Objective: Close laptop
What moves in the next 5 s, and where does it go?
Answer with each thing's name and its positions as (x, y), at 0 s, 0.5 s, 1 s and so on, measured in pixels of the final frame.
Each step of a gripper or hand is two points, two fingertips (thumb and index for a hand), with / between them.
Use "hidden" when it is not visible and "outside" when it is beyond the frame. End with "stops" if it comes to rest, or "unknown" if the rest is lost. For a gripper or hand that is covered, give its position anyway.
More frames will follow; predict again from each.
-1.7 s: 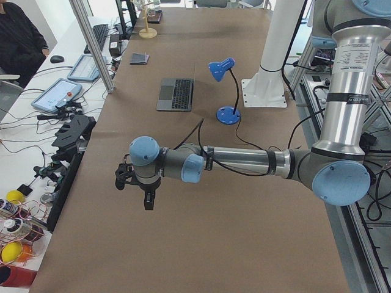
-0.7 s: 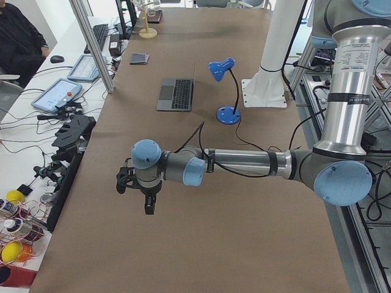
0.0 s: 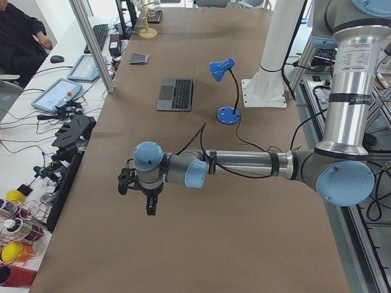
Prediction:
hand on the left: outside outside (40, 59)/(42, 62) (32, 58)/(33, 62) (29, 59)/(31, 63) (32, 60)/(34, 64) (33, 62)/(36, 67) (33, 66)/(36, 70) (34, 68)/(37, 72) stops
robot's left gripper: (153, 210)/(156, 188) (152, 210)/(155, 188) (150, 209)/(153, 187) (144, 192)/(147, 172) (152, 154)/(153, 137) (176, 129)/(176, 117) (198, 110)/(198, 109) (205, 99)/(205, 99) (208, 94)/(208, 94) (205, 90)/(205, 90) (204, 88)/(204, 88)
robot's right gripper: (196, 5)/(195, 1) (196, 5)/(195, 1) (195, 5)/(195, 1) (182, 9)/(182, 5) (175, 24)/(176, 20) (184, 38)/(184, 35) (197, 44)/(197, 44) (204, 51)/(204, 51) (209, 60)/(209, 60) (209, 64)/(209, 64) (199, 66)/(199, 66)

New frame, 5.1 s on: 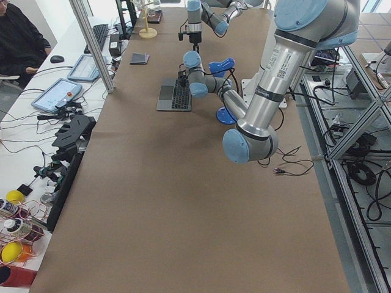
hand on the left: (36, 68)/(38, 71) (36, 68)/(38, 71) (35, 68)/(38, 71) (33, 67)/(35, 70) (32, 65)/(32, 70) (30, 64)/(30, 68) (32, 60)/(32, 65) (34, 57)/(34, 61) outside outside outside
robot's left gripper: (203, 87)/(203, 87) (190, 85)/(190, 85) (177, 88)/(177, 87) (172, 92)/(172, 92) (170, 98)/(170, 98) (169, 100)/(169, 100) (170, 102)/(170, 101) (169, 101)/(169, 100) (167, 93)/(167, 93) (161, 92)/(158, 82) (148, 104)/(144, 89)
robot's right gripper: (198, 65)/(198, 65) (191, 64)/(191, 64) (182, 72)/(182, 72) (175, 77)/(175, 77) (171, 82)/(171, 82) (169, 82)/(169, 82) (163, 74)/(163, 74) (159, 65)/(159, 65) (158, 49)/(160, 48) (158, 31)/(162, 32) (170, 25)/(172, 25)

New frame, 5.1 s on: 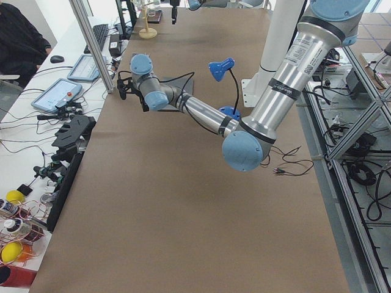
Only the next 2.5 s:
robot's left gripper: (146, 108)/(142, 92) (134, 129)/(133, 111) (136, 177)/(139, 158) (155, 200)/(158, 180) (159, 201)/(161, 180) (161, 202)/(163, 182)
robot's right gripper: (173, 25)/(175, 24) (182, 14)/(180, 8) (182, 6)/outside (186, 8)/(185, 4) stops

